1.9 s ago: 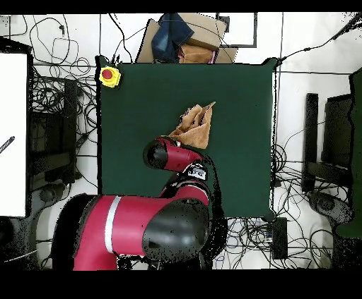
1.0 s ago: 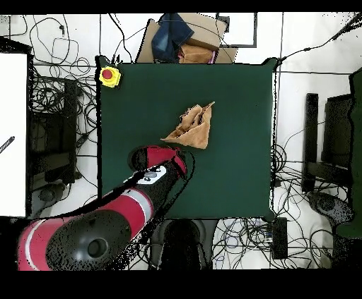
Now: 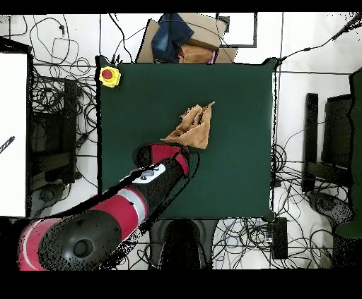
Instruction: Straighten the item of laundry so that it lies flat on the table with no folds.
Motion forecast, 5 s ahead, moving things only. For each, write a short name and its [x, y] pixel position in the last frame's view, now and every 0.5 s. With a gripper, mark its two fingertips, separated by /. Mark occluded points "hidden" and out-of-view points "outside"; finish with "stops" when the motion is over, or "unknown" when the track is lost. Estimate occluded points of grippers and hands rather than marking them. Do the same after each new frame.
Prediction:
tan towel: [194, 129] [195, 127] [200, 123] [195, 125] [193, 126] stops
robot gripper: [174, 155]/[176, 147] [179, 142]/[181, 134] [194, 129]/[197, 121] [189, 120]/[192, 112] [182, 116]/[184, 108] [173, 114]/[176, 106] [167, 114]/[170, 106] [167, 117]/[170, 109] [167, 120]/[170, 112] [167, 120]/[170, 112] [162, 121]/[165, 113]

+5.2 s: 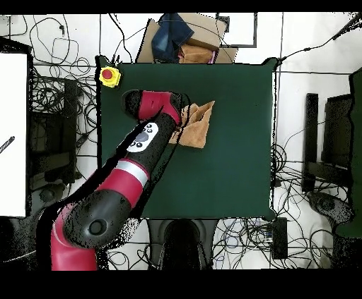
robot gripper: [161, 122]/[163, 114] [162, 125]/[164, 118] [164, 130]/[167, 122] [166, 132]/[168, 124] [166, 132]/[168, 124] [170, 133]/[172, 126] [172, 135]/[174, 128] [169, 137]/[171, 132] [168, 137]/[169, 134] [166, 137]/[167, 134] [163, 136]/[164, 134]

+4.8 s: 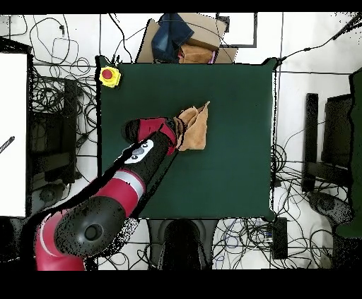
tan towel: [187, 129] [185, 130] [173, 131] [157, 131] [152, 133] [167, 145] [207, 160] [217, 160] [192, 145] [184, 138] [184, 135]
robot gripper: [164, 137]/[165, 134] [161, 136]/[162, 134] [150, 134]/[151, 132] [142, 136]/[143, 134] [143, 143]/[146, 141] [168, 158]/[171, 156] [212, 175]/[215, 173] [209, 174]/[212, 173] [170, 161]/[173, 160] [156, 152]/[159, 151] [156, 148]/[158, 146]

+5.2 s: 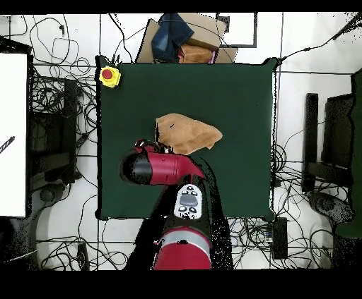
tan towel: [184, 134] [178, 132] [167, 130] [160, 128] [162, 131] [163, 137] [169, 140] [169, 138] [171, 132] [170, 130] [167, 129]
robot gripper: [156, 146]/[158, 144] [144, 139]/[146, 137] [131, 131]/[133, 129] [123, 129]/[125, 127] [128, 143]/[130, 141] [145, 167]/[146, 165] [168, 172]/[170, 170] [171, 169]/[172, 167] [157, 151]/[159, 149] [139, 136]/[141, 134] [127, 131]/[130, 129]

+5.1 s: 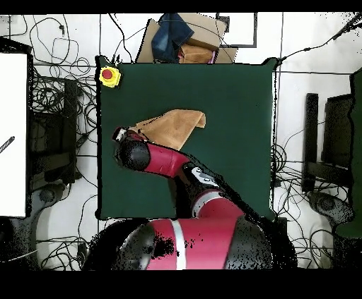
tan towel: [166, 129] [163, 129] [163, 129] [163, 129] [163, 129] [163, 129] [163, 129] [163, 129] [161, 129] [153, 126] [145, 124]
robot gripper: [123, 130]/[126, 127] [120, 144]/[127, 139] [138, 168]/[146, 162] [156, 175]/[164, 171] [167, 173]/[174, 170] [175, 169]/[183, 166] [180, 161]/[187, 157] [182, 151]/[188, 147] [180, 147]/[185, 141] [150, 143]/[154, 137] [135, 142]/[139, 136]

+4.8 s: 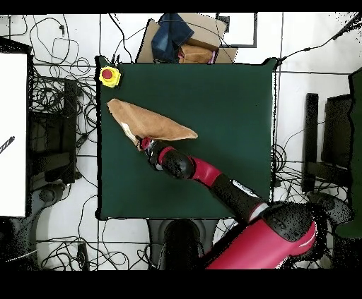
tan towel: [145, 124] [144, 124] [145, 125] [145, 125] [145, 125] [145, 125] [145, 125] [145, 125] [151, 137] [155, 146] [156, 147]
robot gripper: [136, 141]/[140, 135] [134, 143]/[137, 138] [134, 149]/[138, 143] [133, 148]/[138, 144] [134, 147]/[138, 143] [137, 146]/[139, 144] [142, 148]/[144, 146] [143, 149]/[145, 147] [159, 159]/[161, 157] [170, 168]/[172, 166] [171, 169]/[173, 167]

